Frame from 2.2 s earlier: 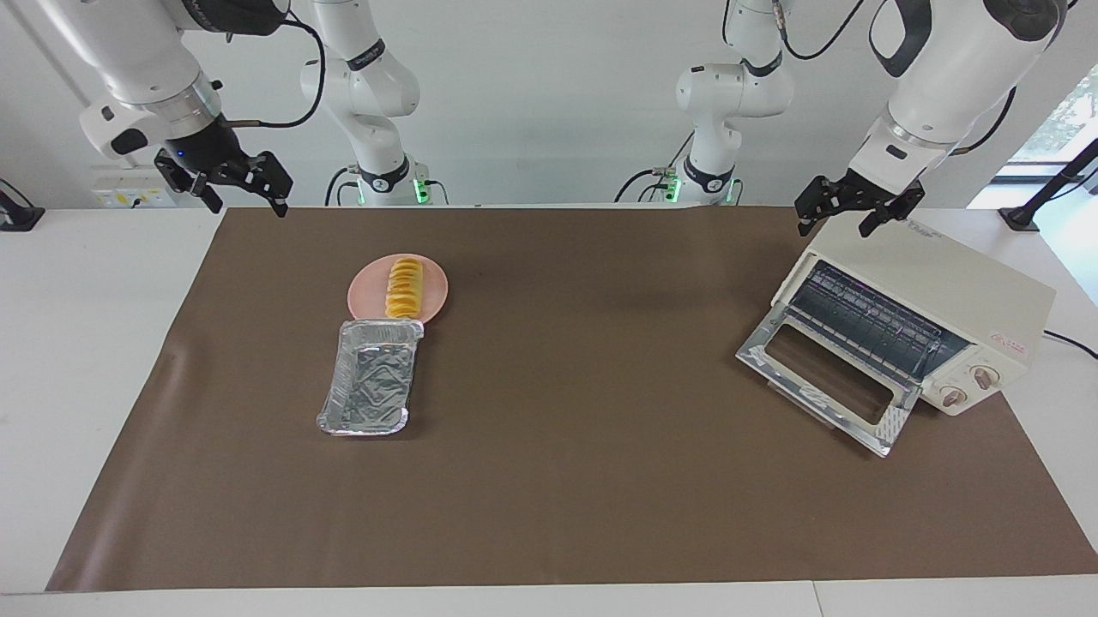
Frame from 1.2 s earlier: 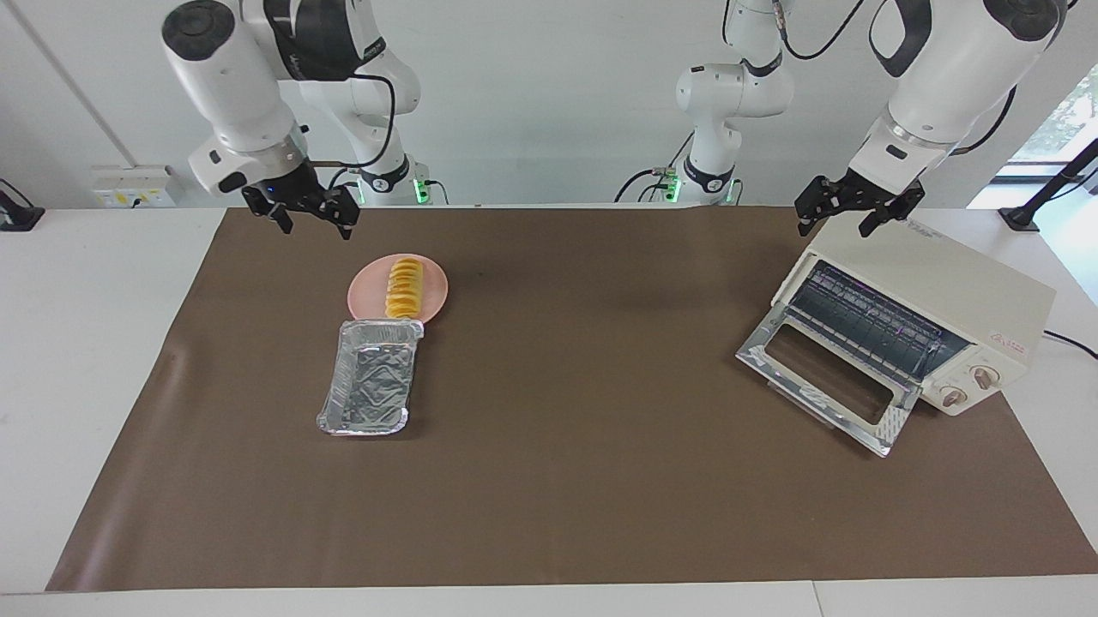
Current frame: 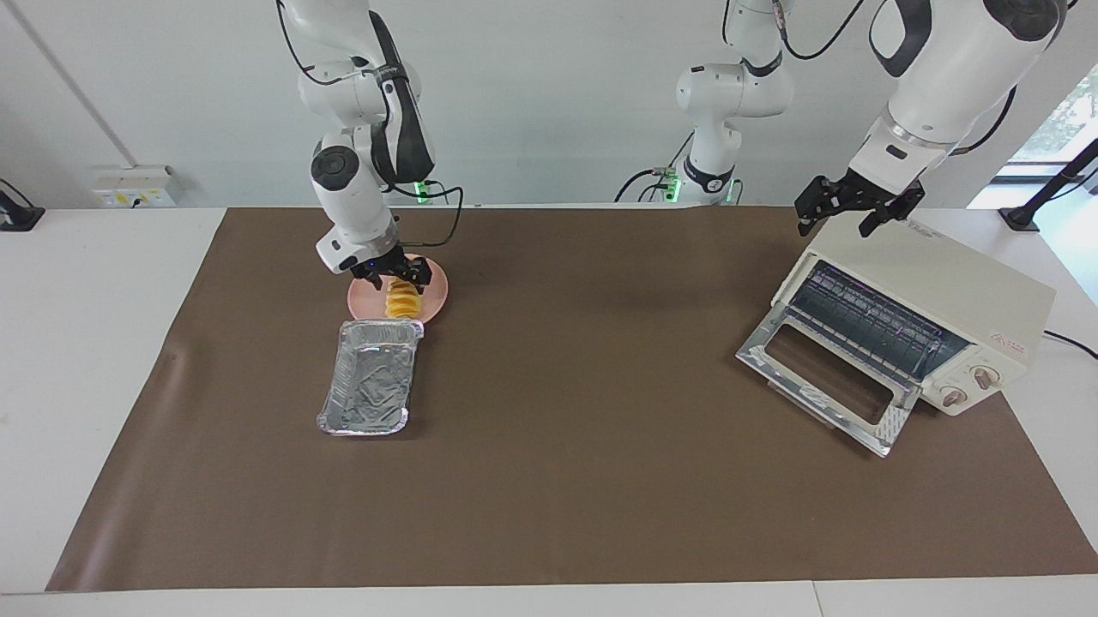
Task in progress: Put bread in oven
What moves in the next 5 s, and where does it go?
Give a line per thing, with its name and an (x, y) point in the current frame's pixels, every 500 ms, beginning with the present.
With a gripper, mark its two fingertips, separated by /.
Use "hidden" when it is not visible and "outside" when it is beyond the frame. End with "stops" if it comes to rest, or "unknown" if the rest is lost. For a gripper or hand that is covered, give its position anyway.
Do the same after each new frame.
yellow ridged bread loaf: (403, 288) (403, 284) (403, 277) (390, 286) (381, 357) (387, 374) (391, 379) (391, 379) (404, 378) (472, 371) (562, 363)
aluminium foil tray: (371, 377) (371, 377) (371, 377) (371, 377) (371, 377) (371, 377) (372, 379) (372, 379) (387, 377) (461, 367) (552, 358)
robot's right gripper: (381, 288)/(419, 291) (395, 294)/(409, 296) (397, 276)/(401, 276) (381, 297)/(386, 297) (376, 364)/(380, 364) (373, 376)/(386, 376) (308, 375)/(356, 373) (321, 374)/(359, 372) (348, 377)/(349, 377) (410, 367)/(411, 367) (521, 358)/(521, 357)

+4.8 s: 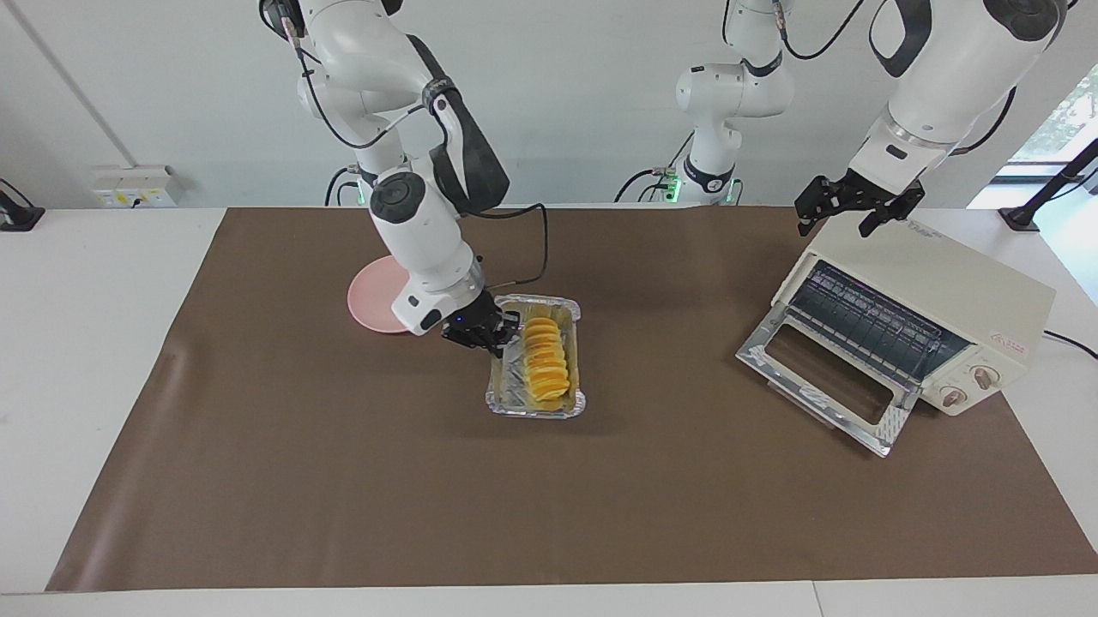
yellow ridged bread loaf: (546, 360) (588, 372) (590, 386) stops
aluminium foil tray: (535, 355) (579, 368) (582, 384) stops
robot's left gripper: (808, 231)/(864, 231) (808, 231)/(864, 231) (808, 231)/(864, 231) (808, 231)/(864, 231) (808, 231)/(864, 231) (796, 234)/(853, 233) (692, 272)/(749, 271) (562, 336)/(616, 330) (518, 361)/(566, 356) (519, 367)/(560, 362) (529, 372)/(548, 369)
robot's right gripper: (496, 354)/(497, 354) (549, 372)/(550, 372) (537, 379)/(553, 378) (440, 335)/(491, 332) (277, 260)/(335, 257) (231, 261)/(290, 262) stops

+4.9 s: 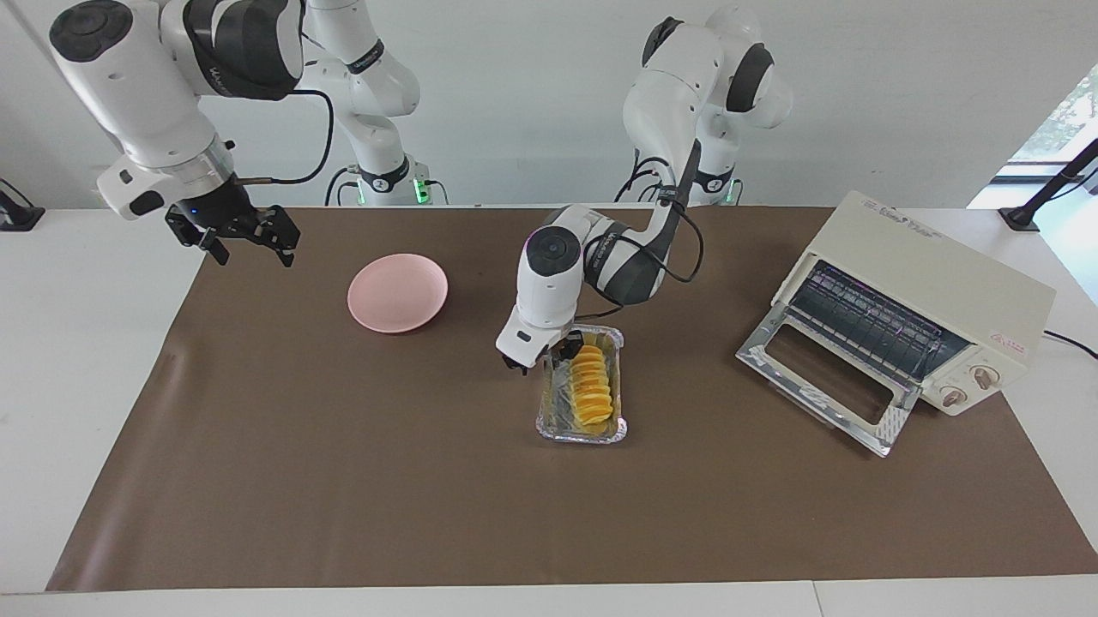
yellow ridged bread loaf: (590, 386) (588, 384) (621, 379) (746, 380) (821, 363) (862, 349) (858, 338) (859, 320) (865, 310) stops
aluminium foil tray: (582, 384) (585, 382) (619, 378) (743, 384) (830, 365) (866, 350) (863, 340) (863, 323) stops
robot's left gripper: (525, 372)/(551, 367) (541, 373)/(542, 373) (571, 368)/(572, 368) (689, 385)/(689, 384) (792, 385)/(792, 384) (846, 375)/(847, 374) (840, 361)/(840, 360) (838, 338)/(839, 338) (840, 328)/(840, 328) (837, 326)/(839, 324) (841, 342)/(866, 317)

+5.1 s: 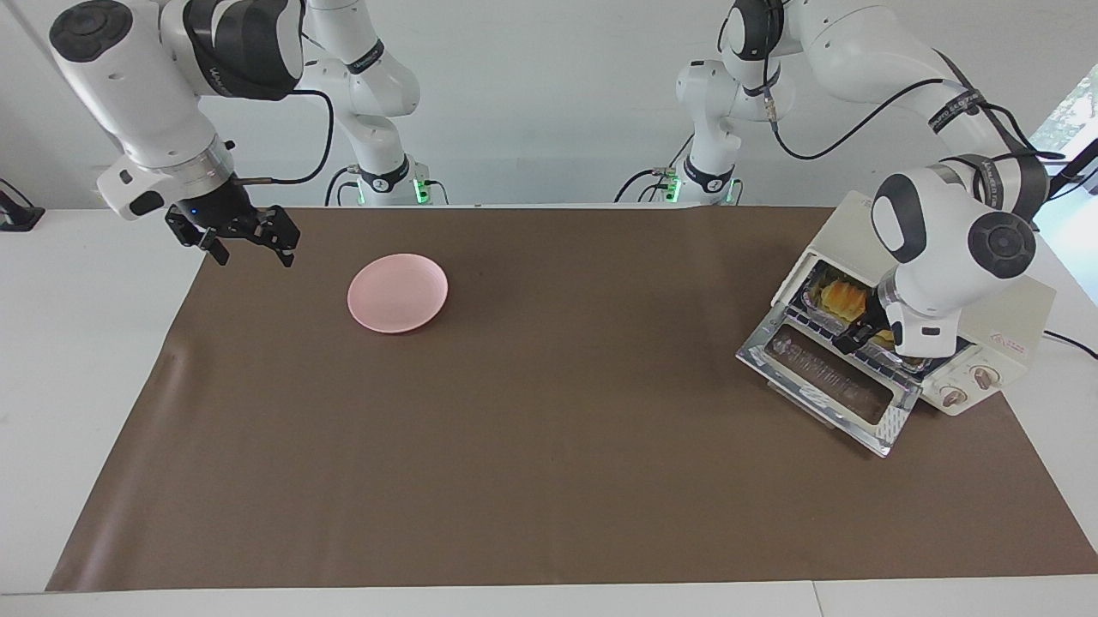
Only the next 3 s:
robot's left gripper: (844, 344)/(877, 314) (858, 301)/(905, 280) (854, 244)/(907, 231) (838, 187)/(894, 187) (838, 196)/(894, 196) (833, 203)/(889, 204) (829, 210)/(887, 211)

